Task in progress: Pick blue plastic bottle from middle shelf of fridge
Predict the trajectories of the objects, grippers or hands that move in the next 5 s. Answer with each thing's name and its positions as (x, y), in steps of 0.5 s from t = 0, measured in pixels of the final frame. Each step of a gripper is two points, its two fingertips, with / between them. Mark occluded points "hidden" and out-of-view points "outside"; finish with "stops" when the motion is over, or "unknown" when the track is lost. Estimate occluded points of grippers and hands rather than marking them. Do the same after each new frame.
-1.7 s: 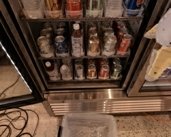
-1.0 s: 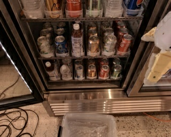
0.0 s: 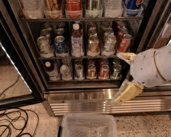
robot gripper with yellow fingers: (113, 103)/(117, 55) (91, 95)/(106, 54) (80, 88)/(101, 52) (73, 81)/(99, 49) (67, 75)/(97, 47) (68, 67)/(101, 43) (77, 65)/(111, 46) (73, 69)/(108, 50) (49, 71)/(86, 48) (31, 71)/(69, 46) (28, 64)/(64, 47)

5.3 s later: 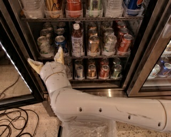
robot gripper with yellow fingers: (28, 59)/(61, 47) (34, 59)/(65, 50) (40, 59)/(70, 52) (47, 58)/(72, 53) (52, 56)/(73, 53) (55, 55)/(77, 52) (57, 54)/(79, 51) (59, 52)/(81, 49) (61, 50)/(82, 47) (63, 48)/(82, 46) (65, 47)/(83, 45)

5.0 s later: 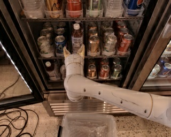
tea bottle with blue label: (77, 41) (77, 41) (77, 41) (76, 40) (76, 41) (76, 41) (77, 42) (77, 41) (76, 39) (72, 39) (60, 43)
second tea bottle with blue label: (78, 34) (78, 34) (78, 34) (78, 34) (78, 34) (78, 34) (78, 34) (78, 35) (78, 37) (78, 39) (78, 41)
robot gripper with yellow fingers: (65, 47)/(83, 45) (65, 45)/(84, 43) (66, 43)/(85, 41) (68, 42)/(84, 40) (69, 43)/(83, 41) (69, 43)/(83, 41) (70, 43)/(84, 41) (70, 43)/(84, 41) (69, 42)/(84, 40) (63, 43)/(80, 40) (50, 48)/(68, 43)

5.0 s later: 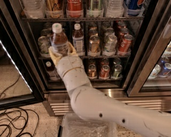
tea bottle with blue label: (60, 43) (44, 59) (44, 63) (54, 59) (76, 49) (82, 46) (88, 43) (93, 28) (110, 18) (112, 15) (112, 17)
robot gripper with yellow fingers: (50, 48)/(68, 43) (31, 66)/(52, 55) (28, 70)/(53, 59) (39, 66)/(62, 55) (65, 55)/(83, 47) (71, 53)/(88, 44) (77, 50)/(94, 41) (83, 37)/(99, 27) (100, 28)/(117, 18) (102, 25)/(118, 14) (104, 30)/(120, 15)

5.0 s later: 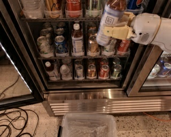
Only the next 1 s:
tea bottle with blue label: (112, 17) (105, 34) (96, 55)
robot gripper with yellow fingers: (104, 30)/(120, 15) (100, 52)/(114, 29) (93, 79)/(106, 43)

